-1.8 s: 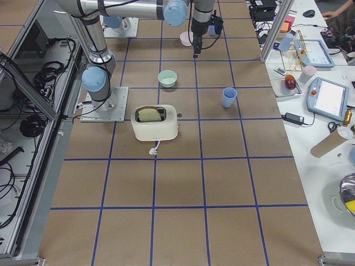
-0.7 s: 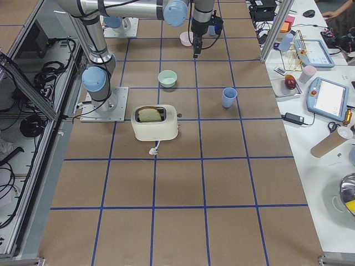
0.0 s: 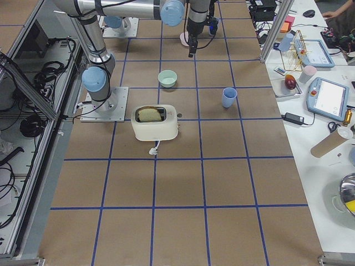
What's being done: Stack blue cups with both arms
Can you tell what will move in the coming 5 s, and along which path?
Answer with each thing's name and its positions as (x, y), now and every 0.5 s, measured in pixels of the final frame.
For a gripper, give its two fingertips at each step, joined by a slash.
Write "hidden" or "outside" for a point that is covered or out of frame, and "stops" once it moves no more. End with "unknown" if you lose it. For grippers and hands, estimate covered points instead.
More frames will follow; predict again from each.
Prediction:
blue cup: (212, 28) (212, 28) (212, 32) (212, 38) (211, 51) (212, 54) stops
left gripper: (190, 57)/(192, 54) (188, 55)/(190, 52) (190, 53)/(191, 50) (191, 52)/(192, 48) (191, 52)/(192, 48) (192, 53)/(193, 49) (202, 64)/(204, 60) (217, 79)/(218, 75) (230, 92)/(230, 88) (232, 98)/(231, 93) (234, 104)/(233, 98)
right gripper: (211, 23)/(211, 20) (213, 28)/(213, 25) (214, 32)/(214, 29) (213, 38)/(213, 35) (213, 51)/(213, 48) (211, 49)/(211, 45) outside outside outside outside outside

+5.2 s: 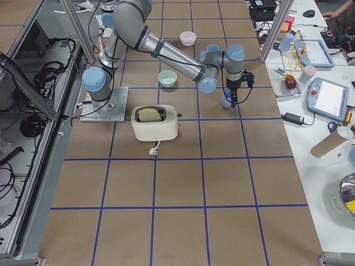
blue cup: (228, 98) (229, 98) (229, 88) (226, 60) (223, 48) (220, 44) (217, 44) (212, 47) stops
left gripper: (234, 106)/(233, 100) (233, 103)/(232, 98) (230, 90)/(230, 88) (226, 60)/(226, 58) (222, 47)/(222, 45) (218, 44)/(218, 41) (216, 42)/(216, 40) (216, 44)/(215, 41) (219, 49)/(219, 45) (222, 54)/(223, 49) (207, 55)/(208, 51)

